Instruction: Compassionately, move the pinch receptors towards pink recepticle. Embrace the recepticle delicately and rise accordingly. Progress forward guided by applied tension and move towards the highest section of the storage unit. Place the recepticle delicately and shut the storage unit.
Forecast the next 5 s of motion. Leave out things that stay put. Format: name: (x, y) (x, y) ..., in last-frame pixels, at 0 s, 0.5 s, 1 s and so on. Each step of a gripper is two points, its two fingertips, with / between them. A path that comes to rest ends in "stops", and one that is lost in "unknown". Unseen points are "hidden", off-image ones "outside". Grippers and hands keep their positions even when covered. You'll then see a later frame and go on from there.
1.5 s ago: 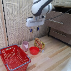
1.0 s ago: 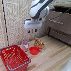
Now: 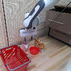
pink cup: (26, 46) (26, 46) (26, 46) (26, 45) (26, 41) (26, 37) (28, 28) (30, 20) (33, 12) (35, 4) (39, 0)
gripper: (32, 39)/(26, 40) (32, 43)/(26, 44) (32, 45)/(27, 46) (30, 44)/(29, 45) (29, 41)/(28, 41) (29, 36)/(29, 36) (30, 29)/(30, 29) (33, 20)/(33, 20) (36, 11)/(36, 11) (39, 2)/(39, 2) outside

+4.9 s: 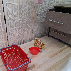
pink cup: (39, 0) hidden hidden hidden hidden (61, 0) (61, 4) hidden hidden hidden hidden
gripper: outside outside outside outside outside outside (67, 2)/(66, 2) (64, 7)/(63, 8) (66, 6)/(59, 7) (66, 0)/(58, 2) outside

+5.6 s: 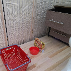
brown fabric drawer with silver handle: (59, 21) (59, 21) (59, 21) (59, 21) (59, 21) (59, 21) (59, 21) (60, 21) (60, 20) (60, 20) (63, 19)
gripper: outside outside/(57, 1) outside/(53, 6) (57, 4)/(51, 11) (53, 11)/(48, 18) (51, 19)/(48, 25) (54, 19)/(51, 25) (56, 20)/(54, 26) (57, 21)/(56, 23) (58, 20)/(57, 21) (60, 19)/(60, 20)

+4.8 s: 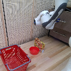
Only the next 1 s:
brown fabric drawer with silver handle: (61, 19) (65, 18) (66, 17)
gripper: (59, 20)/(58, 21) (63, 18)/(63, 19) (67, 17)/(66, 18)

